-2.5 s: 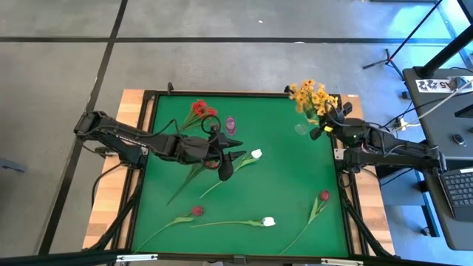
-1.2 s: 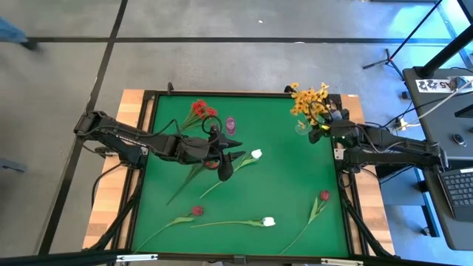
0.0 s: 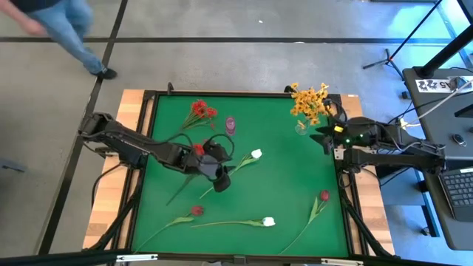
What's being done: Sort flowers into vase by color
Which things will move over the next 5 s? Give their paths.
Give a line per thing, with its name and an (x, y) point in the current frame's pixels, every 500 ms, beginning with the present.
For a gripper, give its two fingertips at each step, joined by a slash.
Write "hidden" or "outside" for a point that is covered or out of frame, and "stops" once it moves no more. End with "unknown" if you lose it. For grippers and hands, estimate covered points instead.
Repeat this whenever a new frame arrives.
red flower bunch: (199, 167) (199, 167) (199, 167) (199, 167) (201, 166) (206, 163) (225, 150) (244, 137) (251, 120) (239, 97) (230, 79)
robot's left gripper: (233, 160)/(236, 167) (223, 162)/(227, 169) (194, 167)/(198, 173) (188, 174)/(192, 180) (186, 175)/(190, 181) (192, 175)/(192, 175) (211, 169)/(211, 169) (234, 161)/(234, 161) (249, 123)/(249, 123) (237, 103)/(237, 103) (232, 97)/(232, 97)
robot's right gripper: (310, 136)/(315, 130) (302, 157)/(305, 148) (294, 180)/(297, 168) (292, 180)/(295, 169) (292, 180)/(295, 168) (292, 179)/(295, 167) (292, 179)/(295, 167) (292, 179)/(295, 167) (291, 177)/(294, 165) stops

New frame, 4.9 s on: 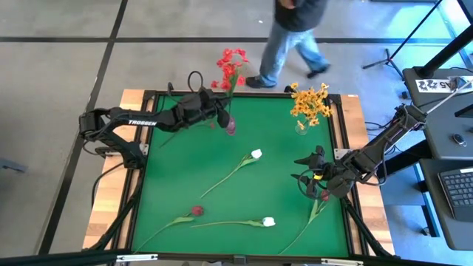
red flower bunch: (230, 78) (233, 83) (235, 87) (238, 92) (240, 98) (240, 101) (232, 95) (222, 92) stops
robot's left gripper: (232, 97)/(232, 97) (234, 100)/(234, 100) (234, 104)/(235, 105) (234, 109)/(234, 110) (234, 116)/(235, 117) (231, 113)/(234, 118) (212, 119)/(216, 126) (194, 139)/(198, 145) (189, 175)/(191, 182) (175, 211)/(177, 219) (166, 221)/(169, 228)

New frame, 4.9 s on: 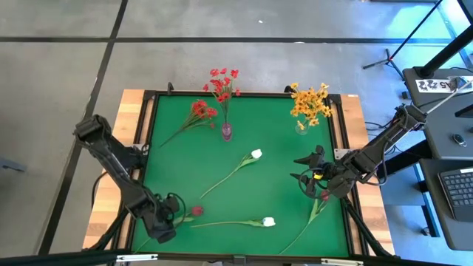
red tulip: (172, 225) (172, 224) (169, 222) (166, 220) (166, 219) (171, 213) (195, 184) (216, 155) (222, 123) (227, 107) (229, 105)
robot's left gripper: (168, 221)/(170, 228) (164, 220)/(167, 228) (166, 220)/(168, 224) (166, 220)/(167, 224) (166, 220)/(167, 223) (174, 214)/(174, 214) (198, 187)/(198, 187) (220, 155)/(220, 155) (228, 122)/(228, 122) (234, 110)/(234, 110) (234, 108)/(234, 108)

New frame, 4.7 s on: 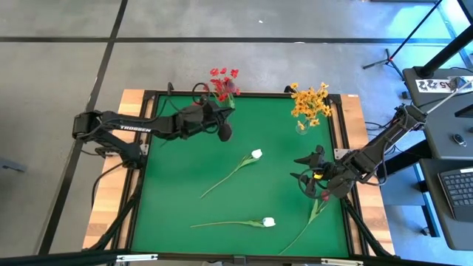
red tulip: (230, 106) (229, 104) (227, 107) (225, 110) (220, 112) (215, 115) (217, 116) (219, 117) (220, 117) (221, 118) (223, 120)
robot's left gripper: (234, 109)/(234, 109) (233, 107)/(233, 107) (232, 107)/(232, 107) (227, 115)/(227, 115) (226, 116)/(227, 118) (223, 118)/(227, 123) (226, 117)/(228, 119) stops

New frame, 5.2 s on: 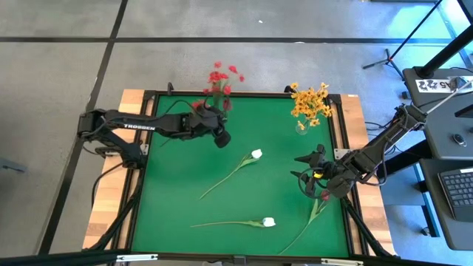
red flower bunch: (221, 90) (194, 108) (195, 106) (195, 106) (199, 103) (208, 102) (212, 101) stops
red tulip: (224, 120) (222, 117) (221, 115) (221, 115) (222, 116) (223, 115) (224, 115) (222, 115) (220, 116) (217, 117) (211, 118)
robot's left gripper: (226, 121)/(226, 121) (225, 117)/(225, 117) (225, 116)/(225, 116) (225, 116)/(225, 116) (229, 117)/(229, 117) (230, 116)/(230, 116) (229, 117)/(229, 117) (228, 118)/(230, 119) (228, 120)/(231, 125) (224, 127)/(228, 133) (217, 132)/(221, 139)

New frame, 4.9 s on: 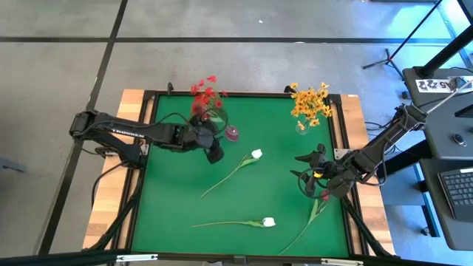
red tulip: (310, 219) (310, 219) (310, 219) (310, 219) (310, 219) (310, 219) (310, 219) (310, 217) (310, 214) (310, 212) (307, 191)
white tulip: (240, 223) (240, 223) (240, 223) (240, 223) (240, 223) (240, 223) (240, 223) (240, 223) (239, 212) (236, 194) (236, 194)
robot's left gripper: (219, 130)/(223, 137) (203, 139)/(208, 146) (183, 135)/(188, 141) (191, 150)/(194, 155) (206, 171)/(207, 176) (208, 173)/(210, 179) (209, 173)/(211, 179) (209, 173)/(211, 179) (212, 174)/(213, 179) (225, 174)/(226, 180) (236, 180)/(236, 186)
robot's right gripper: (291, 171)/(295, 159) (291, 171)/(295, 159) (291, 174)/(295, 162) (292, 173)/(296, 161) (297, 207)/(295, 194) (307, 228)/(304, 215) (312, 229)/(309, 216) (311, 220)/(309, 209) (309, 211)/(308, 208) (311, 215)/(311, 214) (293, 197)/(293, 196)

